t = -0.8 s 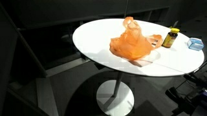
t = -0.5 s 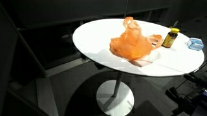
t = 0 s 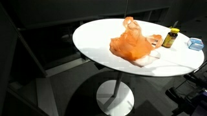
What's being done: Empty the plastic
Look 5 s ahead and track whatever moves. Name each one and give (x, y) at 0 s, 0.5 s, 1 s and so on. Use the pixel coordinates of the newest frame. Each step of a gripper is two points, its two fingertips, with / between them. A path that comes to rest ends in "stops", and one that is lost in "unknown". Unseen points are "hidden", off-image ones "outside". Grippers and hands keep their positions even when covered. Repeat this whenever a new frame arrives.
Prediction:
gripper: outside outside outside outside (171, 15)/(170, 17) (159, 29)/(160, 35) (155, 29)/(156, 35) (146, 34)/(147, 41) (137, 38)/(139, 46) (130, 40)/(134, 47) (125, 43)/(128, 50)

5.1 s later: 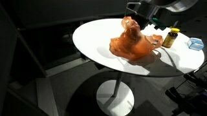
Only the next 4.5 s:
long white box: hidden hidden (135, 36) (145, 28) (155, 18) (169, 18) (182, 29) (188, 40) (185, 44) (185, 44)
gripper: (124, 44)/(127, 50) (125, 41)/(126, 45) (135, 36)/(137, 39) (146, 29)/(148, 32) (156, 17)/(156, 20) (171, 18)/(169, 20) (183, 32)/(181, 34) (189, 41)/(188, 43) (194, 40)/(192, 44) outside/(206, 35)

